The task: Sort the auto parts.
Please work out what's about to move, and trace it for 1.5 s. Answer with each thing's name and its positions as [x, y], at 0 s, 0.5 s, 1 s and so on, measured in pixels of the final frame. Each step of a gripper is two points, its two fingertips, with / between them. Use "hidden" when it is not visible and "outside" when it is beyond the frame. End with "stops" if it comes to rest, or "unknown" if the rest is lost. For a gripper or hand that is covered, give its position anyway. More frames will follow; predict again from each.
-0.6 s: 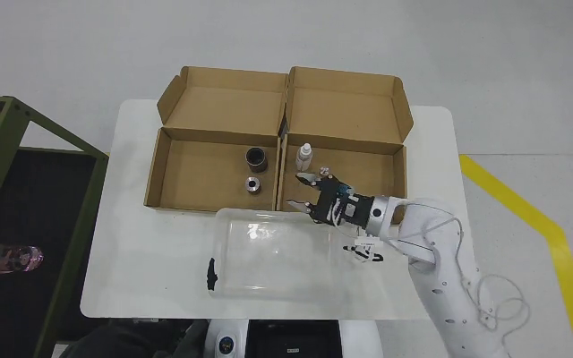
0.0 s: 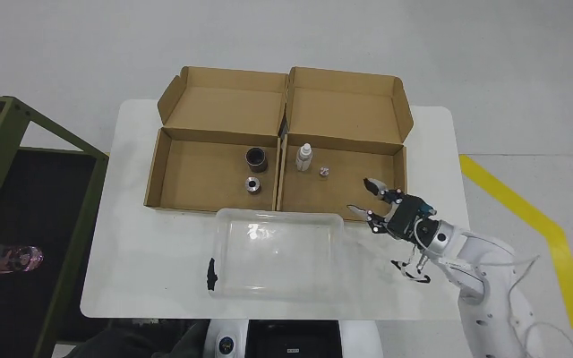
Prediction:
robot's right gripper: [346, 208]/[364, 180] [396, 205]/[419, 182] [408, 214]/[445, 183] [404, 221]/[452, 179]

